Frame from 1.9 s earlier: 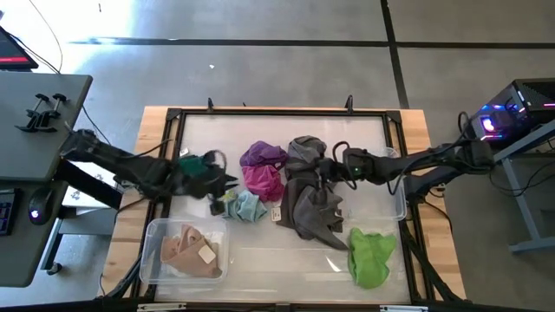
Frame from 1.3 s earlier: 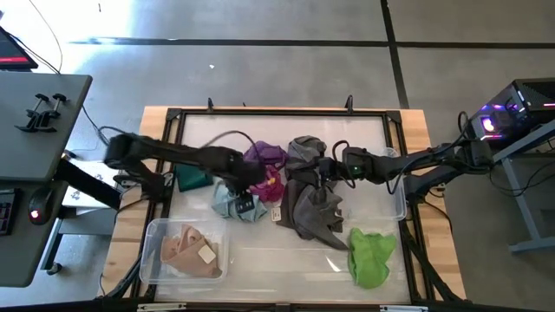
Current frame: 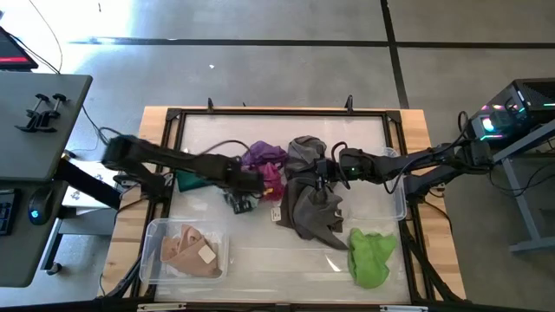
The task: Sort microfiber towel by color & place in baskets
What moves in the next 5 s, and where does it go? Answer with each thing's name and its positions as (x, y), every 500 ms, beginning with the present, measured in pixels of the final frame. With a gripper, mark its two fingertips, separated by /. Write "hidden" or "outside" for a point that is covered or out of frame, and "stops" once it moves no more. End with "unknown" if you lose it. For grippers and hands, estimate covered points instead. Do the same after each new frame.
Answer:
pale teal towel: (241, 200) (239, 187) (213, 184) (181, 193) (182, 231) (183, 241) (183, 242) (183, 236) (179, 240) (182, 239) (186, 240)
robot's left gripper: (246, 187)/(246, 188) (233, 170)/(233, 170) (198, 167)/(198, 167) (155, 161)/(155, 162) (156, 225)/(156, 225) (165, 210)/(165, 210) (164, 235)/(164, 235) (155, 232)/(155, 232) (147, 239)/(147, 239) (141, 238)/(141, 238) (169, 233)/(170, 233)

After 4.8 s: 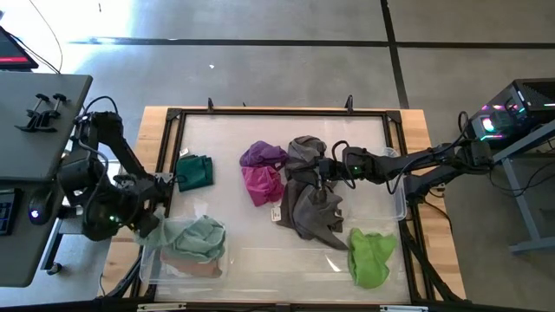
pale teal towel: (186, 238) (186, 242) (187, 246) (190, 245) (193, 242) (195, 239) (196, 239) (197, 239) (198, 240) (197, 242) (195, 245)
robot's left gripper: (156, 226)/(156, 226) (186, 244)/(186, 244) (173, 253)/(173, 253) (168, 252)/(170, 253) (184, 228)/(185, 228) (194, 221)/(196, 224) (187, 231)/(190, 237) (188, 229)/(194, 238) (184, 240)/(186, 253) (202, 226)/(205, 242) (195, 255)/(196, 270)
robot's right gripper: (293, 179)/(293, 170) (293, 178)/(293, 169) (293, 178)/(293, 170) (293, 178)/(293, 169) (293, 178)/(293, 169) (293, 178)/(293, 169) (293, 177)/(293, 169) (292, 174)/(292, 165) (291, 175)/(291, 167) (278, 185)/(279, 177) (278, 200)/(278, 191)

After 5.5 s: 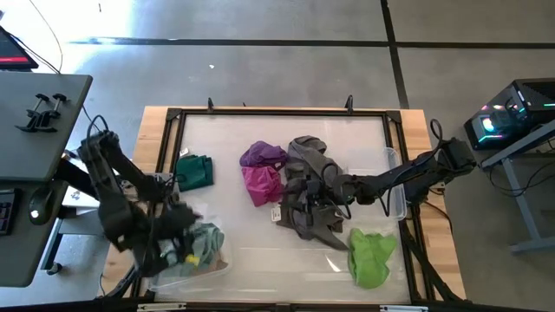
pale teal towel: (193, 249) (191, 252) (188, 259) stops
lime green towel: (370, 257) (370, 257) (370, 257) (370, 257) (370, 257) (370, 257) (370, 257) (370, 257) (370, 257) (375, 260) (351, 259)
tan towel: (195, 255) (193, 257) (189, 265) stops
robot's left gripper: (204, 217)/(208, 230) (225, 207)/(226, 211) (222, 204)/(223, 208) (243, 165)/(244, 166) (253, 151)/(253, 152) (262, 168)/(262, 171) (263, 166)/(264, 169) (263, 170)/(264, 174) (263, 171)/(265, 174) (264, 176)/(265, 180) (271, 176)/(272, 180)
robot's right gripper: (278, 203)/(278, 194) (280, 209)/(279, 200) (281, 207)/(280, 199) (292, 190)/(292, 182) (286, 170)/(286, 162) (286, 193)/(285, 182) (316, 225)/(315, 213) (348, 260)/(352, 253) (366, 261)/(372, 255) (366, 267)/(369, 264) (344, 265)/(344, 265)

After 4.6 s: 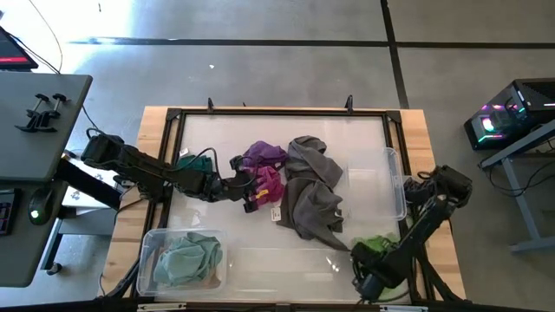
lime green towel: (376, 261) (345, 259) (305, 229) (294, 217) (283, 206) (280, 205) (266, 208) (239, 210) (193, 244) (180, 246) (189, 250)
robot's left gripper: (264, 177)/(265, 180) (276, 184)/(277, 188) (286, 218)/(285, 223) (284, 201)/(284, 216) (282, 199)/(282, 214) (282, 201)/(282, 210) (266, 200)/(266, 200) (241, 210)/(241, 210) (192, 248)/(192, 249) (180, 251)/(180, 251) (192, 256)/(192, 260)
robot's right gripper: (368, 268)/(370, 266) (335, 259)/(335, 259) (293, 217)/(293, 216) (280, 216)/(280, 216) (278, 213)/(278, 213) (278, 214)/(277, 214) (279, 212)/(279, 208) (281, 217)/(280, 209) (281, 217)/(280, 209) (280, 215)/(279, 207) (279, 212)/(278, 203)

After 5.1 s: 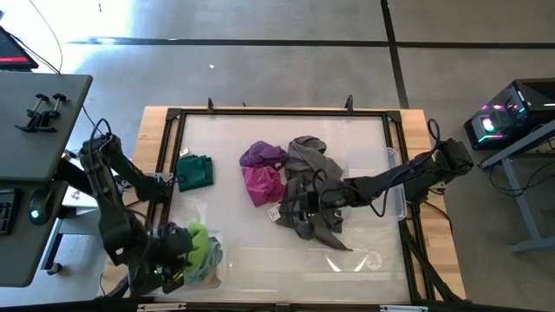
lime green towel: (190, 250) (191, 268) (190, 271) (189, 272) (189, 269) stops
dark green towel: (194, 172) (194, 172) (194, 172) (194, 172) (194, 172) (194, 172) (194, 172) (194, 172) (194, 172) (202, 172) (240, 160)
robot's left gripper: (191, 259)/(192, 264) (184, 269)/(185, 278) (191, 263)/(191, 271) (186, 294)/(186, 294) (188, 273)/(188, 273) (193, 264)/(193, 264) (207, 179)/(207, 180) (200, 169)/(202, 172) (201, 169)/(208, 176) (214, 176)/(216, 178) (248, 162)/(248, 162)

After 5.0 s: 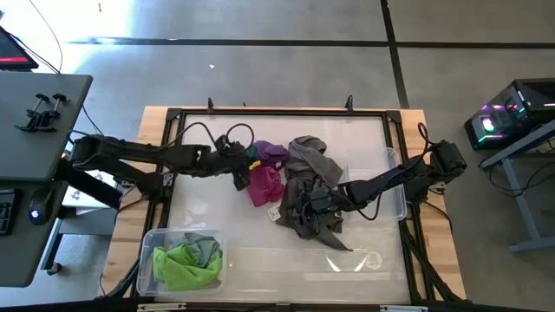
dark green towel: (243, 159) (262, 165) (279, 178) (283, 181) (275, 183) (282, 180) (322, 175) (361, 184) (368, 191) stops
robot's left gripper: (249, 160)/(249, 160) (260, 168)/(260, 168) (276, 185)/(276, 185) (277, 187)/(277, 187) (278, 186)/(278, 187) (279, 189)/(278, 196) (275, 187)/(276, 198) (278, 191)/(279, 202) (280, 192)/(281, 202) (280, 192)/(281, 202) (259, 175)/(263, 185)
robot's right gripper: (284, 217)/(284, 209) (281, 206)/(279, 192) (293, 204)/(294, 193) (289, 191)/(293, 177) (276, 198)/(278, 182) (274, 190)/(274, 188) (323, 174)/(324, 172) (370, 187)/(372, 186) (369, 192)/(376, 187) (330, 187)/(336, 178) (282, 193)/(284, 179)

